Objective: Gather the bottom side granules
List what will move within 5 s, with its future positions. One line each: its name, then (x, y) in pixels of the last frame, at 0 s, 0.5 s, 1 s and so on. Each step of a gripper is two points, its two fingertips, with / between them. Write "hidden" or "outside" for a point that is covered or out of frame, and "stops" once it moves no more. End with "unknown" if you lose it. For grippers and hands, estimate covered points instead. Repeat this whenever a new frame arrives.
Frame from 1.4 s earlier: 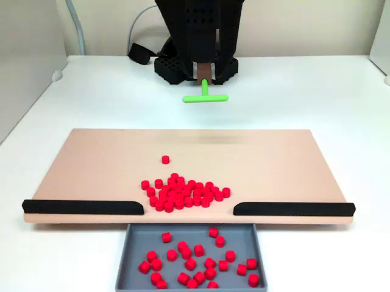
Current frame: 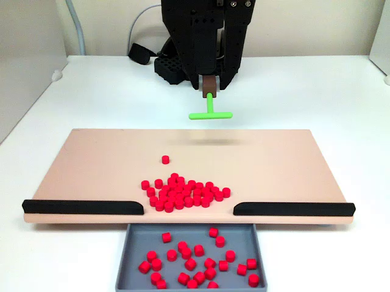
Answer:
green T-shaped pusher with brown handle: (210, 100) (210, 101) (208, 102) (207, 102) (193, 112) (180, 119) (166, 125) (162, 131) (160, 134) (160, 138) (163, 146)
red cylindrical granule: (165, 159) (165, 159) (165, 159) (165, 159) (165, 159) (165, 159) (165, 159) (165, 159) (165, 159) (165, 159) (166, 168)
black robot gripper: (199, 88)/(220, 88) (199, 88)/(220, 88) (197, 89)/(219, 89) (195, 89)/(216, 89) (183, 100)/(204, 100) (169, 107)/(190, 107) (155, 114)/(176, 114) (152, 120)/(173, 119) (151, 123)/(172, 122) (152, 127)/(173, 127) (154, 134)/(176, 134)

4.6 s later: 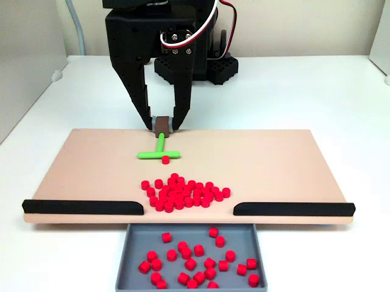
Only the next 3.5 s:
green T-shaped pusher with brown handle: (160, 139) (164, 148) (165, 155) (167, 162) (182, 125) (203, 102) (202, 109) (202, 109)
red cylindrical granule: (165, 159) (166, 170) (167, 179) (168, 188) stops
black robot gripper: (152, 128)/(173, 128) (155, 136)/(176, 136) (155, 143)/(178, 143) (156, 150)/(179, 150) (171, 113)/(193, 113) (191, 92)/(214, 92) (190, 98)/(213, 98) (189, 99)/(211, 99)

